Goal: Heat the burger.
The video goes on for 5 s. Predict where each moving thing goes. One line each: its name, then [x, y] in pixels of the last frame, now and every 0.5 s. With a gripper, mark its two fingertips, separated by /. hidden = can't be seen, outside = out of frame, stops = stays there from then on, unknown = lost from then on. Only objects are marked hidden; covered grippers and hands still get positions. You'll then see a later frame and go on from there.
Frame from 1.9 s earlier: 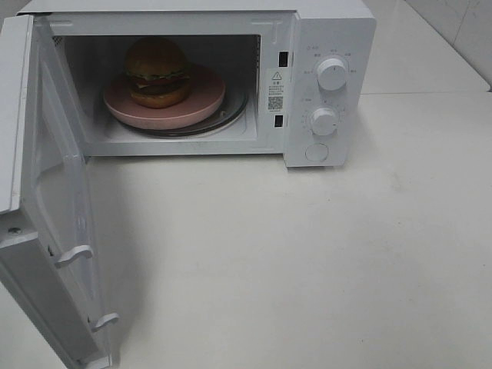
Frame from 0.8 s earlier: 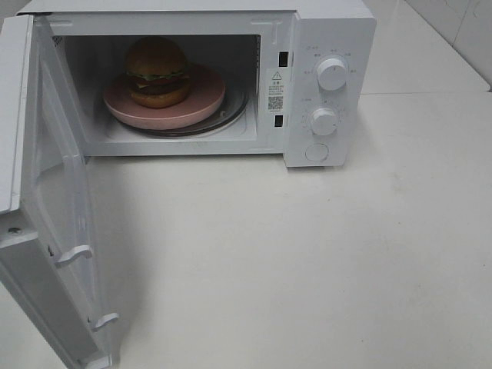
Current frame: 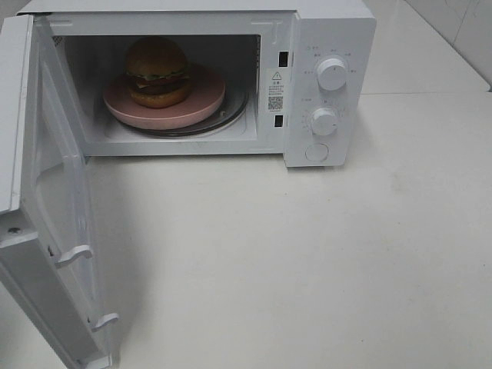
white microwave door: [51, 188] [51, 188] [51, 188] [89, 163] [126, 138] [158, 114] [161, 98] [161, 98] [161, 96] stops
left gripper: outside outside outside outside outside [137, 116]/[68, 105] [188, 103]/[129, 93] [224, 83]/[172, 72] [254, 70]/[208, 58] [271, 69]/[228, 56] [264, 74]/[222, 60]

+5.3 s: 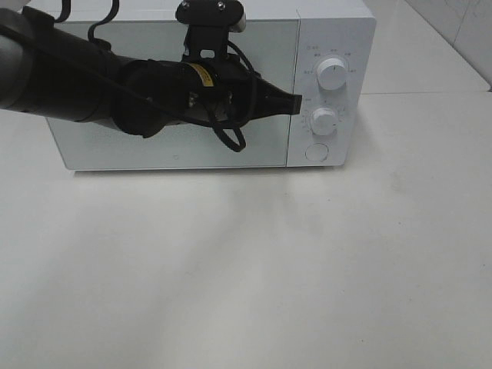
left gripper: [258, 79]/[215, 65] [259, 155]/[195, 131] [245, 224]/[162, 191] [154, 242]/[76, 204] [31, 188]/[0, 158] outside outside outside outside outside outside

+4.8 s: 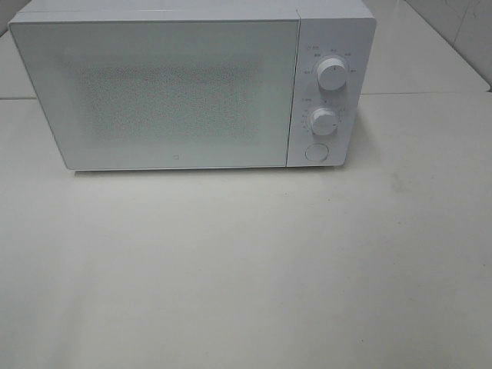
right gripper: outside outside outside outside outside [387, 121]/[463, 117] [339, 143]/[418, 142] [325, 140]/[401, 139] [313, 138]/[384, 137] [298, 123]/[361, 121] [291, 117]/[351, 115]

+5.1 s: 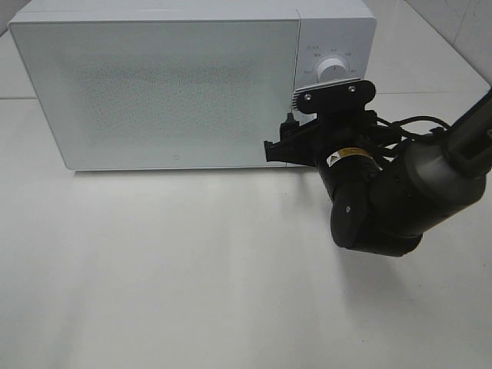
right gripper: [290, 116]/[350, 114] [295, 113]/[354, 113] [297, 112]/[354, 113] [300, 116]/[349, 116] [307, 118]/[341, 118] [311, 114]/[336, 123] [315, 111]/[332, 128] [319, 109]/[326, 131] [324, 107]/[321, 134] stops

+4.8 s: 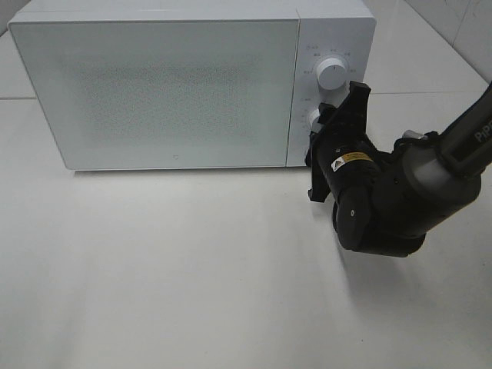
right gripper: [324, 107]/[321, 134] [320, 106]/[317, 136] [311, 97]/[309, 147] [276, 130]/[309, 170] [265, 153]/[308, 161] [282, 197]/[344, 175] [372, 203]/[454, 177] outside outside outside outside

